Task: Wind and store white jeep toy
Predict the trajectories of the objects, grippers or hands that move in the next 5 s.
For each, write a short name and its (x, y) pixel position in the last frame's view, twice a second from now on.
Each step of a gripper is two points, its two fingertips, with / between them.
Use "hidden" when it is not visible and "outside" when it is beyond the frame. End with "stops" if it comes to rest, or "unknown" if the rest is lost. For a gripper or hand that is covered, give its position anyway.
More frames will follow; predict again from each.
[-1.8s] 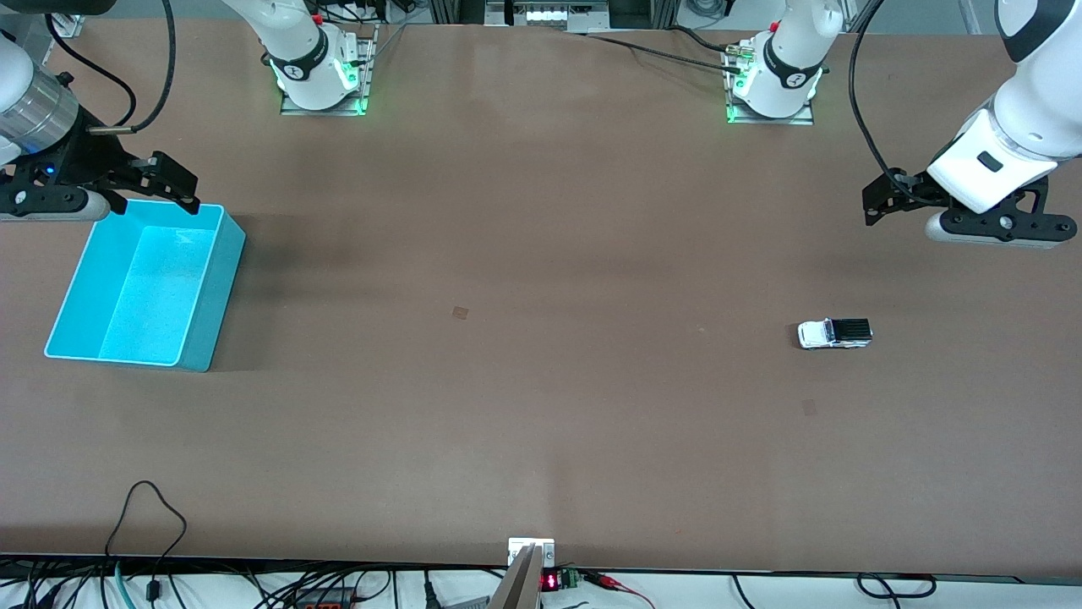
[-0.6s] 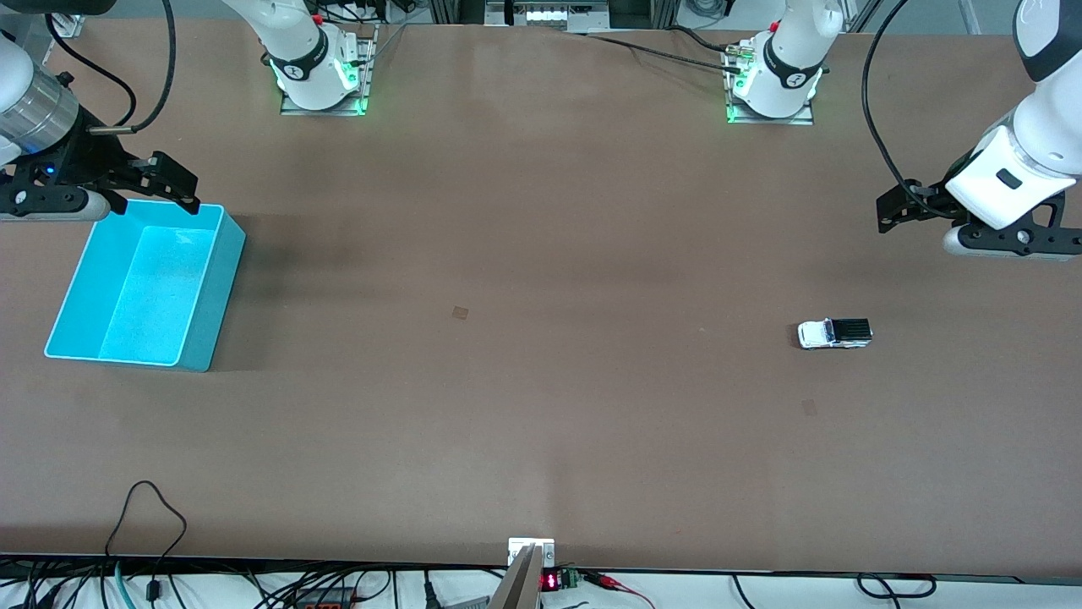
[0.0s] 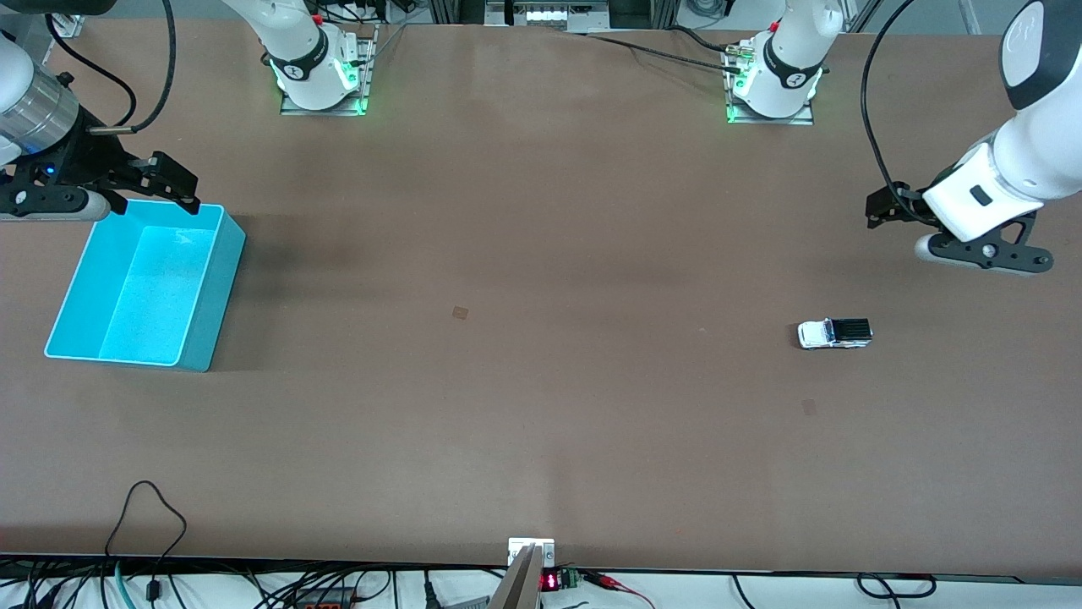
white toy jeep with black roof: (835, 333) (835, 333) (835, 333) (835, 333) (835, 333) (835, 333) (847, 333) (864, 332) (896, 330) (918, 326) (915, 325)
robot's left gripper: (873, 222)/(937, 232) (864, 205)/(921, 229) (868, 250)/(901, 293) (859, 301)/(871, 347) (845, 305)/(852, 349) (838, 317)/(840, 348) (839, 322)/(840, 344) (851, 321)/(853, 343) (901, 318)/(903, 341) (924, 316)/(926, 338) (917, 305)/(918, 338)

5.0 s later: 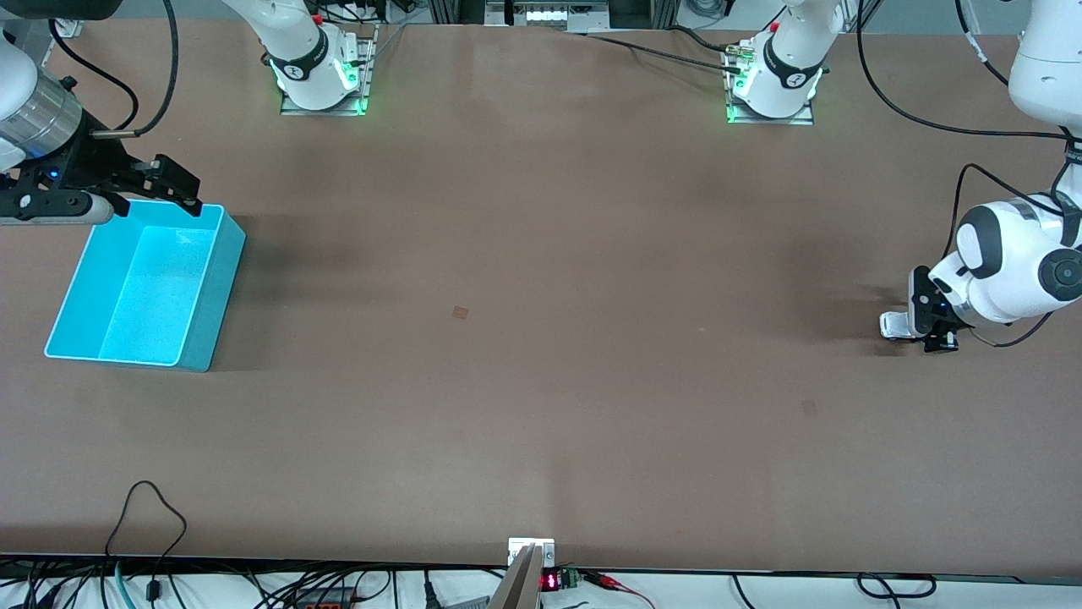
white toy jeep with black roof: (915, 325) (878, 323) (842, 321) (763, 317) (684, 312) (602, 307) (531, 302) (478, 299) (458, 298) stops
robot's left gripper: (917, 305)/(918, 338) (929, 294)/(927, 338) (938, 266)/(938, 316) (909, 238)/(920, 291) (852, 218)/(888, 267) (870, 233)/(932, 262) (876, 222)/(946, 232) (889, 213)/(956, 220) stops
robot's right gripper: (130, 211)/(196, 211) (130, 211)/(196, 211) (131, 212)/(197, 211) (131, 212)/(197, 212) (131, 212)/(197, 212) (131, 212)/(197, 211) (131, 212)/(197, 211) (144, 218)/(209, 215) (236, 256)/(281, 218) (370, 270)/(392, 221) (423, 306)/(440, 262)

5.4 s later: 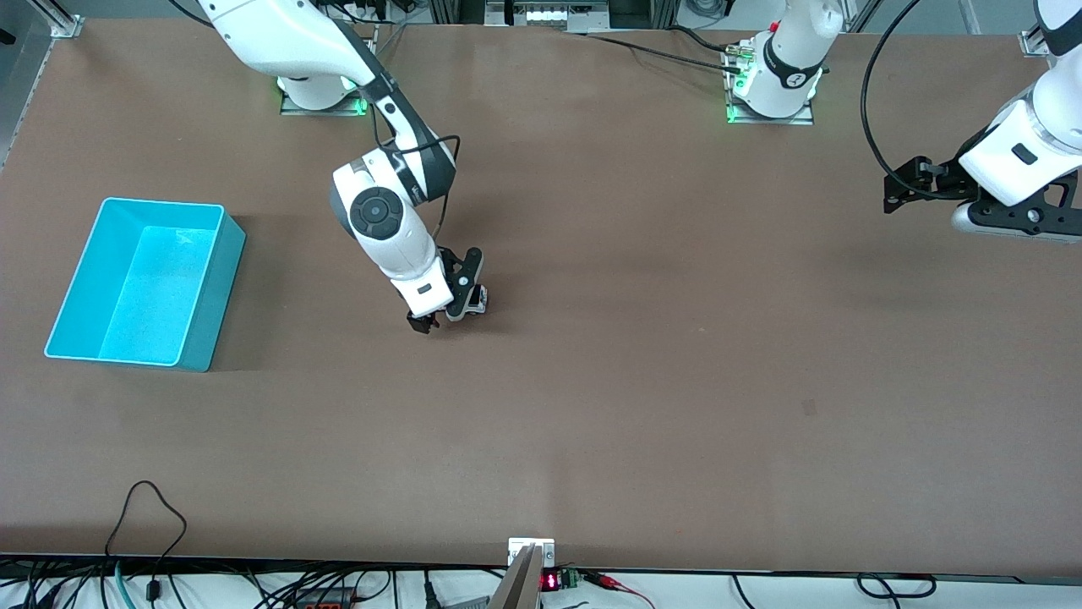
white toy jeep with black roof: (455, 298) (455, 298) (455, 298) (452, 297) (443, 295) (359, 295) (264, 291) (171, 278) (148, 268) (159, 261) (172, 263)
robot's right gripper: (433, 323)/(449, 282) (438, 320)/(453, 279) (446, 312)/(460, 272) (447, 310)/(459, 276) (437, 303)/(447, 281) (351, 292)/(370, 272) (234, 286)/(262, 274) (144, 272)/(175, 267) (124, 265)/(152, 264) (139, 259)/(164, 259) (168, 264)/(191, 265)

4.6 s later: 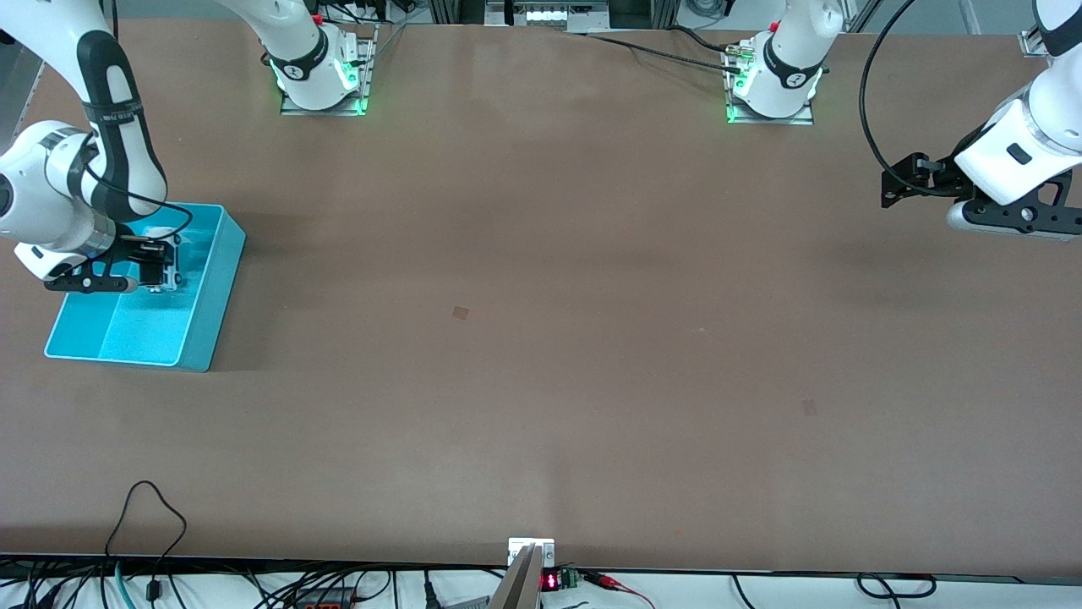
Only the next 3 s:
robot's right gripper: (143, 259)/(168, 259) (167, 264)/(192, 265) (142, 274)/(188, 272) (108, 281)/(157, 273) (90, 272)/(142, 265) (112, 242)/(173, 235) (112, 213)/(176, 206)

